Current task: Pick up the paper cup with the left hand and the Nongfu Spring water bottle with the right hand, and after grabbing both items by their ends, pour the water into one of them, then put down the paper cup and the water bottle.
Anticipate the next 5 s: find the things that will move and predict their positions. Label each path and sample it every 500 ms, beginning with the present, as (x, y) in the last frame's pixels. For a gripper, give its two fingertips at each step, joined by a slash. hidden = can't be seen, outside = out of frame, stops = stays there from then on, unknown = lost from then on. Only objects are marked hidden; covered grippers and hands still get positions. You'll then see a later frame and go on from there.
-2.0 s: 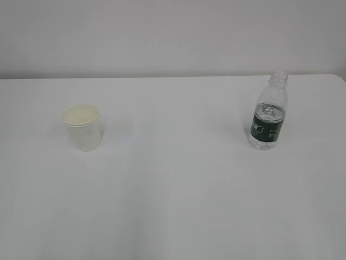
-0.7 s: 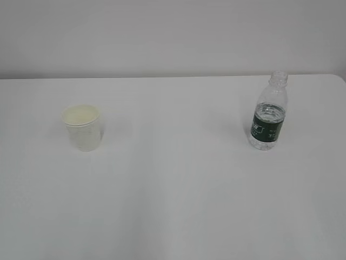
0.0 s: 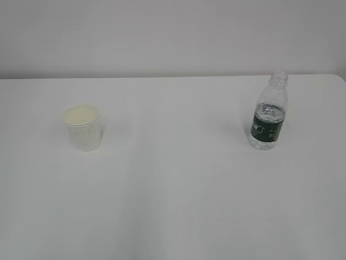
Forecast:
robot's left gripper: outside outside outside outside outside outside outside outside outside/(2, 60) outside/(26, 97) (12, 134)/(38, 136)
robot's right gripper: outside outside outside outside outside outside outside outside outside (339, 91)/outside (318, 131)/outside

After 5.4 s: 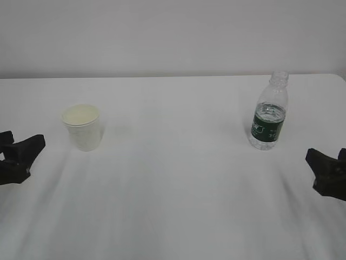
clear water bottle with green label: (269, 113) (269, 113) (269, 113) (270, 113) (270, 112) (271, 112) (271, 111) (273, 110) (274, 110) (283, 104) (293, 97)
robot's left gripper: (18, 135)/(43, 138) (21, 135)/(45, 139) (22, 139)/(47, 143) (30, 148)/(54, 151) (27, 146)/(51, 148) (25, 144)/(49, 146) (26, 140)/(50, 142) (27, 141)/(51, 143) (28, 142)/(52, 144) (33, 161)/(57, 163) (41, 154)/(63, 157)
robot's right gripper: (308, 155)/(336, 154) (285, 144)/(318, 142) (268, 139)/(298, 136) (260, 133)/(289, 128) (256, 120)/(284, 116) (251, 117)/(278, 112) (249, 117)/(276, 113) (251, 117)/(272, 114) (254, 117)/(270, 114) (256, 118)/(273, 113) (267, 106)/(285, 100)

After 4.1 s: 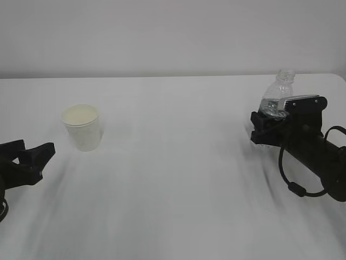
clear water bottle with green label: (275, 110) (285, 102) (295, 95) (300, 98) (304, 105) (307, 112) stops
robot's left gripper: (30, 146)/(53, 148) (34, 159)/(57, 161) (42, 154)/(65, 157) (44, 154)/(69, 159) (50, 132)/(79, 138) (54, 127)/(83, 132) (62, 134)/(89, 139) (72, 131)/(97, 136) (78, 126)/(102, 131) (82, 123)/(104, 128) (87, 125)/(105, 129)
robot's right gripper: (253, 117)/(269, 114) (258, 117)/(276, 111) (270, 103)/(289, 97) (280, 117)/(300, 109) (276, 122)/(296, 115) (277, 122)/(297, 115) stops

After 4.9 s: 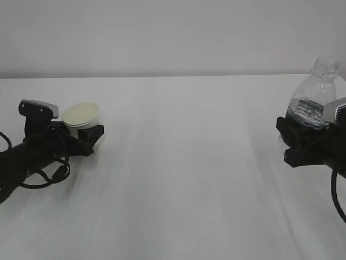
white paper cup: (84, 125) (92, 125) (99, 125) (107, 126) (144, 133) (178, 137) (197, 152) (201, 150) (217, 160) (220, 160) (223, 161)
clear water bottle with green label: (308, 112) (309, 111) (310, 111) (311, 111) (312, 110) (313, 116) (319, 132) (331, 120) (333, 119) (331, 118) (328, 116)
robot's left gripper: (86, 124)/(104, 129) (90, 125)/(105, 130) (101, 119)/(115, 126) (113, 123)/(126, 132) (154, 131)/(164, 143) (188, 132)/(196, 148) (206, 151)/(214, 168) (210, 144)/(218, 161) (225, 158)/(233, 178) (226, 164)/(233, 184) (227, 163)/(235, 183)
robot's right gripper: (279, 121)/(299, 114) (279, 121)/(299, 114) (280, 120)/(300, 114) (282, 120)/(302, 114) (282, 120)/(303, 113) (283, 124)/(303, 118) (287, 143)/(309, 136) (303, 124)/(328, 116) (304, 132)/(328, 122) (308, 132)/(332, 119) (307, 115)/(331, 100)

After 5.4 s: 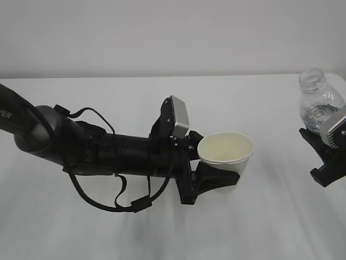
white paper cup: (225, 161) (239, 165) (245, 166) (246, 167) (247, 169) (248, 171) stops
clear water bottle with green label: (326, 115) (323, 116) (320, 117) (317, 119) (316, 121) (315, 122) (314, 123) (313, 124) (313, 125) (314, 123) (314, 121)
robot's left gripper: (233, 157)/(241, 177) (251, 167)/(260, 190) (250, 163)/(260, 184) (252, 165)/(261, 187) (253, 167)/(262, 189) (255, 168)/(264, 190) stops
robot's right gripper: (303, 131)/(324, 113) (304, 132)/(322, 111) (306, 124)/(321, 100) (308, 124)/(321, 100) (309, 124)/(320, 99) (309, 124)/(320, 99) (310, 124)/(319, 99) (311, 124)/(318, 99) (311, 124)/(318, 99) (313, 121)/(319, 96) (315, 118)/(321, 93)

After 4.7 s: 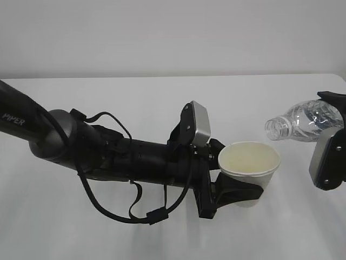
robot's left gripper: (255, 169)/(264, 192) (254, 176)/(262, 199) (258, 170)/(266, 192) (258, 170)/(266, 192) (255, 171)/(264, 193) (255, 172)/(264, 194) stops

